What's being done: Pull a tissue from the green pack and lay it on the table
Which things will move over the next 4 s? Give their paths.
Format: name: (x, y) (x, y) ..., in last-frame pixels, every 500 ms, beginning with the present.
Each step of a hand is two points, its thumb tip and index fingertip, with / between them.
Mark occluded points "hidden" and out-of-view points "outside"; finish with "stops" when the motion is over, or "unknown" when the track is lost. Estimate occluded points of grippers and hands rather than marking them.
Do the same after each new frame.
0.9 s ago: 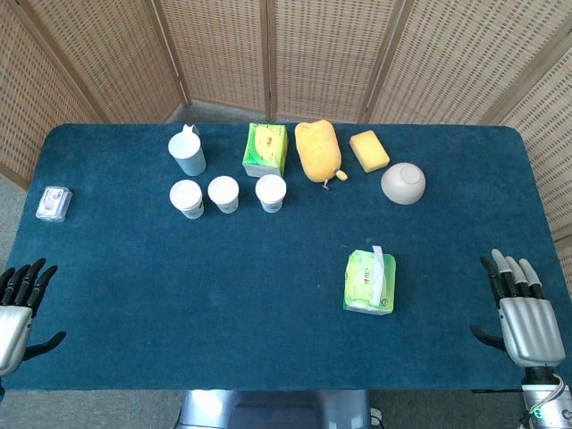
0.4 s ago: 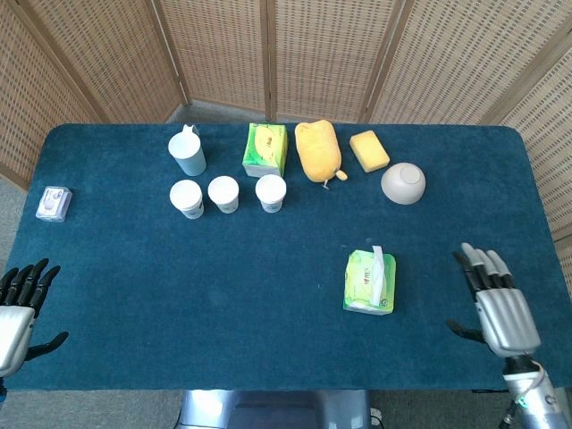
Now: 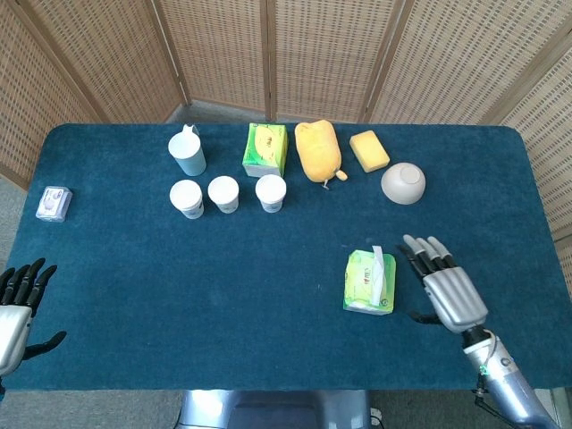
white tissue: (377, 275) (379, 280) (377, 278) (385, 252) (347, 246) (280, 276) (246, 292) (240, 294) (240, 294)
right hand: (410, 314)/(398, 247) (385, 308)/(372, 265) (380, 285)/(376, 264) (389, 252)/(392, 244) (340, 249)/(343, 240) (276, 272)/(275, 265) (272, 282)/(252, 248) (331, 276)/(310, 220) (410, 289)/(410, 228)

